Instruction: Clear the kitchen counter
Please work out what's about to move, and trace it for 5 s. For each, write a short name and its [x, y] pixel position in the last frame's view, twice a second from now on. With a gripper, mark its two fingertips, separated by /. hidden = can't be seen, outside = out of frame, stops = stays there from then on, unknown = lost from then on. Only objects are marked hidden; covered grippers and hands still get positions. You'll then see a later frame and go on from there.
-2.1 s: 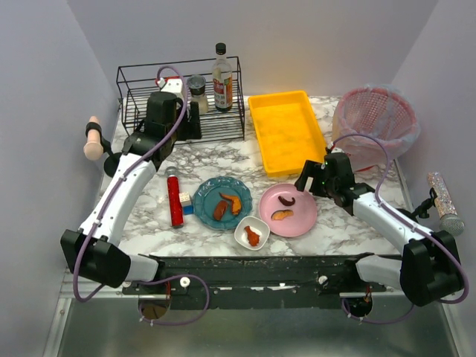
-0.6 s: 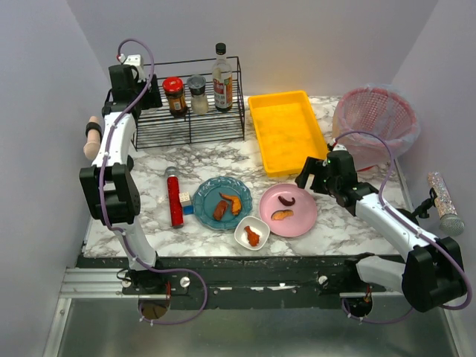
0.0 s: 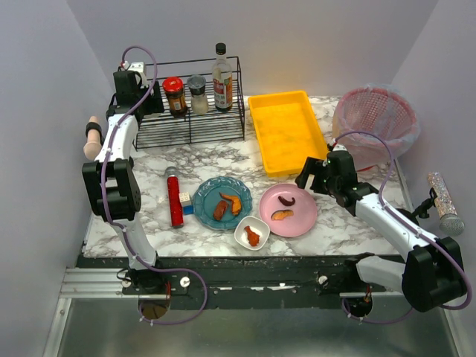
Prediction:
robot's left gripper: [139, 106]/[160, 104] [139, 106]/[159, 104] [137, 104]/[159, 102] [135, 104]/[158, 101] [126, 105]/[151, 100] [125, 135]/[149, 125] [184, 152]/[207, 150] [235, 171]/[254, 177] [255, 184]/[269, 188] [257, 192]/[268, 196] [263, 197]/[267, 199]
robot's right gripper: [297, 180]/[318, 184] [297, 180]/[318, 184] [297, 180]/[318, 184] [297, 180]/[318, 184] [297, 180]/[319, 184] [297, 179]/[318, 183] [297, 180]/[319, 186] [307, 201]/[327, 210] [306, 208]/[321, 216] [300, 206]/[314, 214] [298, 205]/[312, 213]

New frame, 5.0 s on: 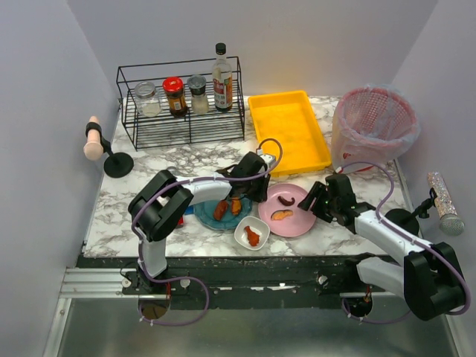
pink plate: [287, 210] [288, 209] [284, 207] [285, 207] [283, 202] [281, 196] [277, 186] [279, 144] [318, 102] [361, 107] [390, 113]
orange salmon slice: [282, 214] [282, 213] [278, 211] [278, 211] [276, 205] [274, 201] [267, 196] [265, 158] [299, 112] [340, 111] [368, 115]
dark curved sausage: [286, 201] [288, 200] [285, 198] [287, 198] [285, 193] [283, 187] [279, 177] [283, 137] [325, 98] [369, 106] [398, 114]
robot's left gripper: [263, 197]/[267, 199] [269, 194]/[269, 194] [264, 191]/[264, 191] [267, 193]/[267, 193] [265, 187]/[265, 187] [265, 175]/[271, 177] [250, 152]/[263, 156] [210, 120]/[230, 124] [205, 132]/[225, 136] [203, 141]/[220, 143] [202, 140]/[218, 142]
robot's right gripper: [298, 205]/[312, 213] [299, 207]/[314, 216] [300, 209]/[314, 217] [298, 210]/[309, 216] [302, 206]/[304, 207] [301, 200]/[303, 201] [297, 192]/[298, 193] [300, 155]/[301, 157] [335, 120]/[336, 123] [375, 127]/[376, 130] [399, 135]/[399, 139]

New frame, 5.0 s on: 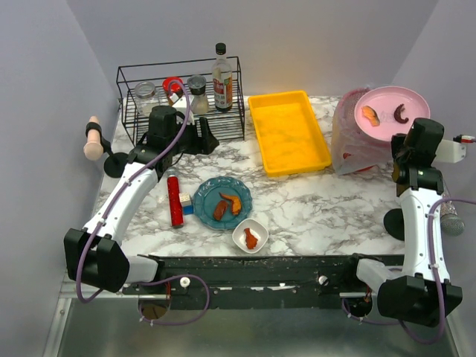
pink plate: [392, 114] [405, 109] [408, 105] [409, 100] [416, 102] [419, 60] [331, 82] [312, 92] [298, 101] [284, 110] [284, 115]
orange salmon slice: [370, 115] [382, 116] [382, 121] hidden hidden hidden hidden hidden hidden hidden hidden
robot's right gripper: [401, 135]/[401, 139] [416, 127]/[418, 130] [419, 116]/[421, 119] [417, 106]/[420, 107] [422, 106]/[424, 107] [433, 82]/[436, 84] [352, 95]/[354, 96] [306, 118]/[308, 119] [299, 121]/[300, 123] [293, 125]/[294, 128] [291, 129]/[291, 131]

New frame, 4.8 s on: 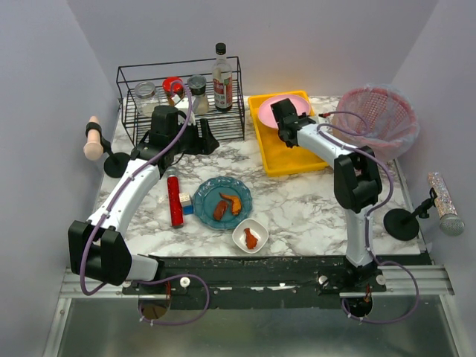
robot's left gripper: [203, 142]/[218, 143] [202, 143]/[218, 144] [202, 143]/[218, 144] [202, 143]/[217, 144] [196, 138]/[213, 140] [192, 143]/[210, 144] [204, 165]/[221, 165] [203, 173]/[220, 172] [199, 178]/[215, 176] [199, 182]/[216, 180] [201, 185]/[218, 184]
robot's right gripper: [291, 126]/[292, 129] [291, 132]/[292, 134] [287, 123]/[291, 136] [288, 125]/[296, 141] [287, 121]/[299, 134] [281, 148]/[298, 153] [261, 185]/[275, 185] [255, 199]/[267, 199] [249, 202]/[259, 203] [244, 200]/[252, 201] [241, 199]/[247, 200]

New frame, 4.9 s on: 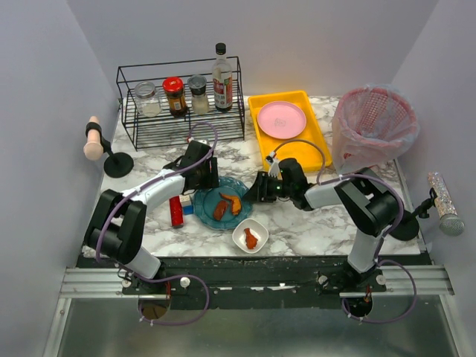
teal plate: [222, 203] [222, 203] [222, 203] [222, 203] [227, 203] [230, 202] [232, 201] [232, 201] [233, 203] [237, 198] [241, 193]
orange chicken wing: [233, 202] [233, 202] [233, 202] [233, 202] [237, 203] [240, 202] [241, 202] [242, 201] [244, 203] [248, 200] [251, 195]
brown meat rib: [220, 210] [220, 210] [220, 210] [219, 210] [223, 210] [227, 209] [228, 208] [229, 208] [230, 210] [233, 205] [237, 199]
robot's left gripper: [201, 185]/[217, 184] [203, 184]/[219, 183] [205, 187]/[221, 186] [203, 182]/[220, 181] [200, 183]/[218, 182] [201, 195]/[216, 194] [206, 195]/[213, 195] [206, 194]/[217, 193] [206, 177]/[226, 176] [195, 162]/[217, 160] [193, 166]/[214, 164]
robot's right gripper: [242, 199]/[249, 200] [239, 199]/[245, 199] [240, 199]/[241, 199] [245, 199]/[246, 200] [254, 200]/[255, 200] [252, 197]/[257, 198] [251, 195]/[255, 196] [253, 195]/[254, 196] [255, 197]/[257, 197] [256, 192]/[257, 192] [262, 188]/[263, 188]

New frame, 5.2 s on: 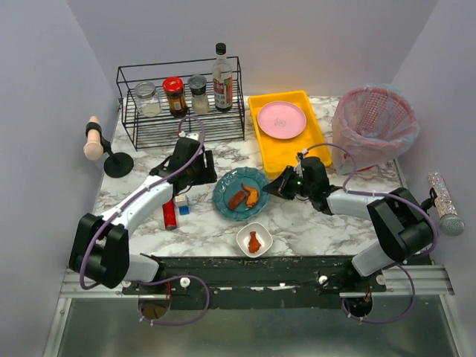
brown meat rib: [237, 199] [237, 202] [237, 202] [237, 198] [237, 192] [235, 190] [234, 189] [233, 188] [234, 190] [236, 192] [238, 193]
robot's left gripper: [199, 178]/[217, 176] [207, 188]/[219, 187] [217, 187]/[217, 187] [218, 184]/[218, 184] [218, 177]/[218, 177] [223, 173]/[223, 173] [223, 172]/[223, 172] [224, 171]/[224, 171] [226, 172]/[226, 172] [211, 186]/[227, 184] [190, 161]/[211, 157]
robot's right gripper: [263, 189]/[264, 189] [263, 192]/[264, 192] [264, 196]/[265, 197] [264, 194]/[265, 195] [261, 192]/[265, 194] [260, 192]/[264, 195] [256, 191]/[261, 194] [253, 189]/[257, 193] [256, 194]/[257, 196] stops

